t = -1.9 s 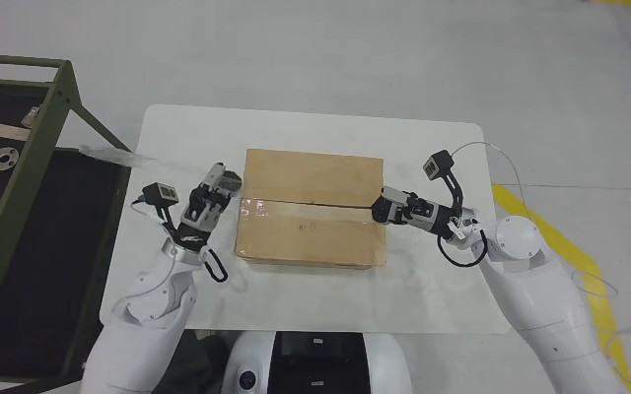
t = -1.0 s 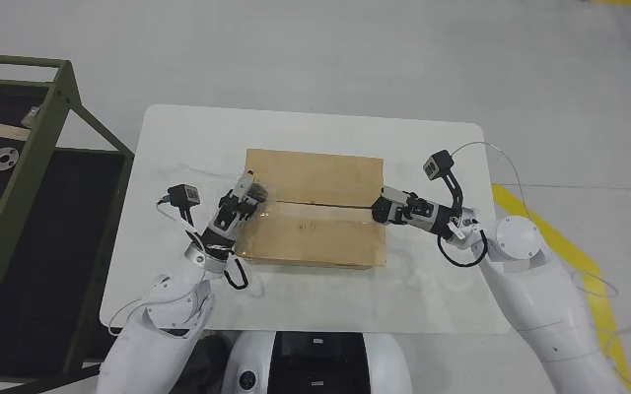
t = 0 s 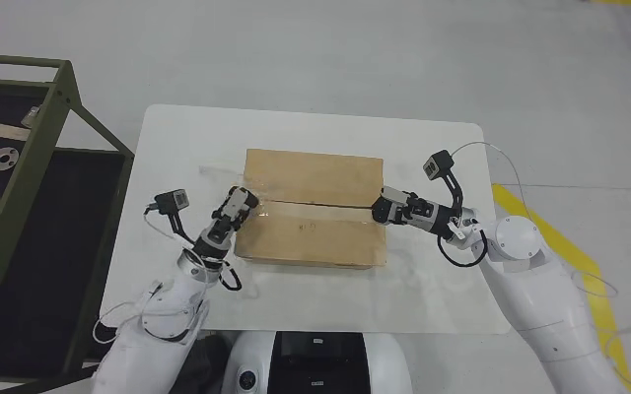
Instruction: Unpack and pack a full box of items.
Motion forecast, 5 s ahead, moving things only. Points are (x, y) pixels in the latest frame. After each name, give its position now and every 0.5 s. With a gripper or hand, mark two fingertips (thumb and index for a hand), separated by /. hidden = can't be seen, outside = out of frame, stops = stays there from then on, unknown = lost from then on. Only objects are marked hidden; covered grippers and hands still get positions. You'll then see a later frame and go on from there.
robot's left gripper: (251, 186)/(243, 193) (195, 179)/(168, 180) (157, 165)/(129, 156) (152, 163)/(127, 150) (179, 193)/(143, 184) (209, 235)/(169, 232) (184, 197)/(144, 187) (166, 156)/(132, 133) (170, 153)/(140, 129) stops
robot's right gripper: (384, 190)/(373, 207) (384, 190)/(373, 207) (384, 190)/(373, 207) (384, 190)/(373, 207) (384, 190)/(373, 207) (384, 190)/(373, 207) (383, 190)/(373, 207) (384, 190)/(373, 207) (383, 190)/(370, 207) (367, 188)/(354, 206) (310, 169)/(315, 197)

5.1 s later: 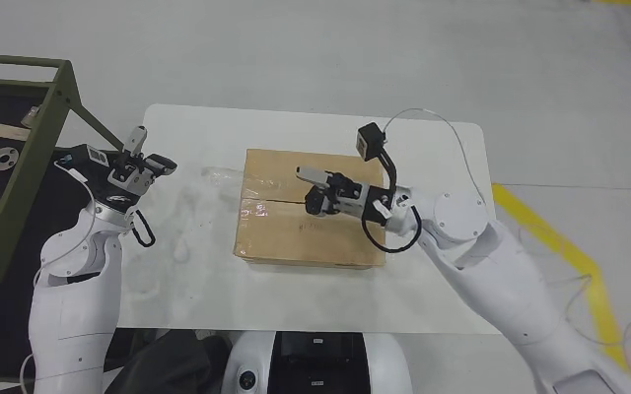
robot's right gripper: (300, 168)/(308, 198) (289, 170)/(300, 200) (253, 174)/(282, 200) (213, 159)/(249, 192) (209, 158)/(249, 193) (228, 165)/(262, 200) (246, 170)/(275, 205) (221, 165)/(256, 197) (209, 170)/(246, 199) (194, 164)/(233, 191) (220, 168)/(268, 165)

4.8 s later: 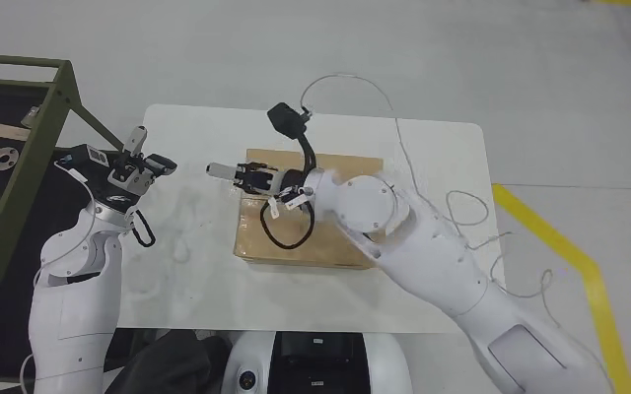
clear tape strip: (244, 185) (247, 187) (248, 188) (248, 188) (252, 188) (249, 189) (249, 189) (249, 189) (250, 189) (255, 188) (260, 188)
robot's right gripper: (207, 168)/(254, 177) (226, 171)/(274, 159) (229, 180)/(279, 157) (246, 184)/(280, 166) (259, 184)/(275, 174) (239, 202)/(286, 167) (262, 182)/(268, 178) (251, 185)/(271, 171) (231, 209)/(277, 170) (230, 205)/(260, 178) (254, 198)/(280, 164)

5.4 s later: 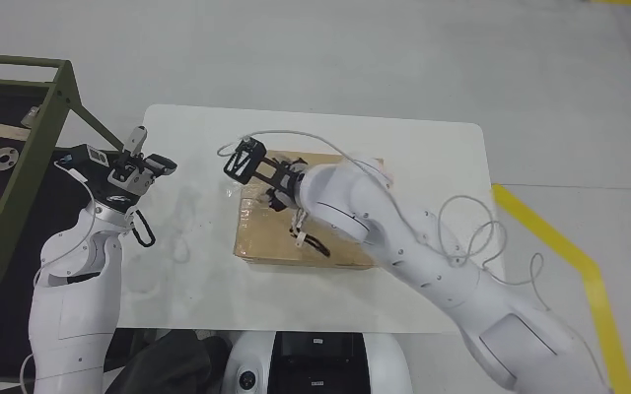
clear tape strip: (264, 187) (267, 186) (273, 183) (283, 180) (290, 178) stops
robot's right gripper: (259, 203)/(285, 160) (263, 193)/(275, 170) (276, 175)/(276, 175) (290, 176)/(290, 176) (297, 193)/(351, 168) (283, 197)/(339, 165) (263, 181)/(263, 181) (249, 184)/(250, 184) (246, 190)/(246, 190) (232, 191)/(232, 191) (242, 189)/(242, 190)

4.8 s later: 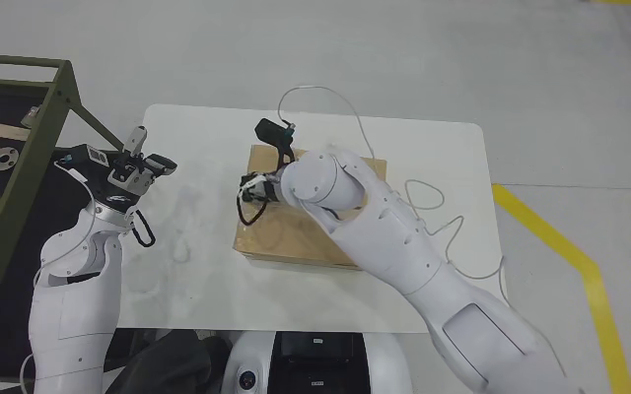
clear tape strip: (295, 177) (295, 178) (299, 183) (304, 189) (307, 192) (311, 196) stops
robot's right gripper: (241, 187)/(241, 187) (239, 191)/(239, 191) (268, 193)/(269, 193) (288, 197)/(288, 197) (315, 197)/(316, 197) (339, 199)/(339, 199) (357, 200)/(358, 201) (378, 206)/(378, 206) (390, 198)/(390, 199) (392, 196)/(392, 197) (384, 196)/(384, 197)

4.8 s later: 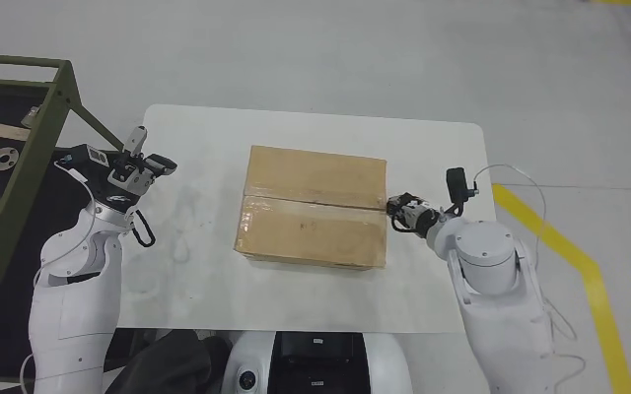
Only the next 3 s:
robot's right gripper: (388, 197)/(388, 198) (379, 191)/(380, 191) (403, 178)/(403, 178) (441, 165)/(441, 166) (450, 143)/(456, 175) (451, 137)/(460, 185) (451, 137)/(460, 185)

